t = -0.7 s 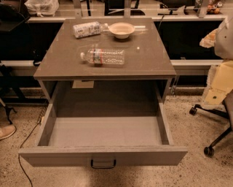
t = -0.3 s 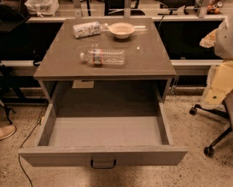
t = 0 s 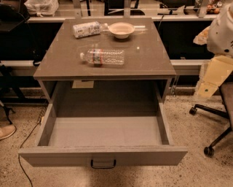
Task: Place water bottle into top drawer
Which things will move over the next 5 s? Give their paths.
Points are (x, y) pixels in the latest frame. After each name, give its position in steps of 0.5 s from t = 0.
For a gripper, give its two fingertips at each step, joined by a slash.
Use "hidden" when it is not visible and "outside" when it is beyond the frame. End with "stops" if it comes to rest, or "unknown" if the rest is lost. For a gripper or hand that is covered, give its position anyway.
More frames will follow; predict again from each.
clear water bottle with red-striped label: (104, 57) (104, 56) (104, 56) (104, 54) (104, 54) (104, 55) (104, 56) (105, 55) (116, 52) (129, 58) (135, 69)
robot gripper: (199, 99)/(195, 41) (168, 82)/(172, 38) (147, 74)/(153, 37) (129, 69)/(136, 36) (115, 67)/(121, 36) (104, 67)/(109, 37) (103, 67)/(107, 45) (106, 64)/(109, 49) (117, 61)/(120, 46) (131, 68)/(134, 52) (136, 79)/(140, 62)

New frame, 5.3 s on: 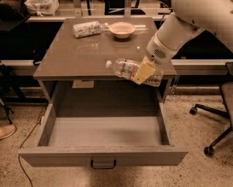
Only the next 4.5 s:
clear water bottle with red-striped label: (136, 73) (135, 82) (127, 98) (119, 110) (112, 116) (105, 116) (105, 117) (108, 119) (112, 118) (111, 119)
robot gripper: (137, 83)/(141, 66) (134, 92)/(139, 76) (125, 106)/(130, 91) (117, 118)/(122, 105) (108, 123)/(115, 110) (99, 123)/(107, 110) (99, 123)/(108, 112) (101, 123)/(112, 110) (103, 122)/(119, 103) (114, 117)/(127, 99)

